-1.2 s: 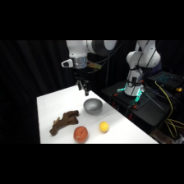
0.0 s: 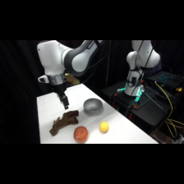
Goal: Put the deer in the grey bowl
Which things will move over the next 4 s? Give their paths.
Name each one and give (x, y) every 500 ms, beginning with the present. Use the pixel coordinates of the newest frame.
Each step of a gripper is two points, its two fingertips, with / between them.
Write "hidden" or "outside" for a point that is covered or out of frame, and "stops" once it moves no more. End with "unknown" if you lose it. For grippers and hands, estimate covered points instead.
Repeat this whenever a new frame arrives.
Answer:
brown plush deer: (65, 122) (65, 122) (65, 122) (63, 120) (56, 104) (67, 94) (76, 94) (85, 100) (93, 105)
black robot gripper: (67, 109)/(62, 103) (66, 118)/(61, 112) (65, 126)/(60, 121) (63, 123)/(61, 121) (57, 107)/(55, 104) (68, 97)/(66, 94) (78, 97)/(76, 95) (85, 103)/(83, 100) (93, 108)/(91, 106)

